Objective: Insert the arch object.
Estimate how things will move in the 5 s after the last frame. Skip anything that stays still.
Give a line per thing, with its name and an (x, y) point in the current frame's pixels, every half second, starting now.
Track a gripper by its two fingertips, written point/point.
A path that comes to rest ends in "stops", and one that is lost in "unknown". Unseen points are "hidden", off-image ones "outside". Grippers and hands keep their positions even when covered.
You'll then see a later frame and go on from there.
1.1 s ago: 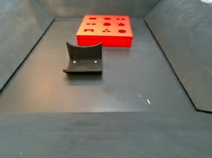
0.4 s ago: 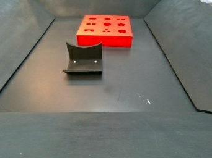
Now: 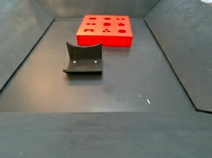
blue arch peg: hidden (99, 3) (95, 8) (94, 9) (93, 10) (89, 10) (89, 11) (89, 13) (89, 15) (89, 17) (89, 18)
robot gripper: outside outside (97, 1)/(93, 0) (95, 4)/(94, 2) (93, 7)/(93, 4) (88, 7)/(89, 5) (88, 8)/(89, 5) (88, 10)/(89, 8) (88, 13)/(89, 11) (88, 16)/(89, 13) (88, 17)/(89, 14)

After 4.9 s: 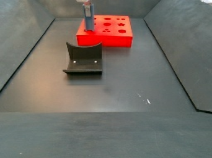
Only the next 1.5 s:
blue arch peg: (89, 17) (87, 19) (90, 22) (92, 23)
robot gripper: (88, 16)/(89, 14) (86, 18)/(87, 15) (89, 22)/(90, 19) (91, 24)/(91, 21)

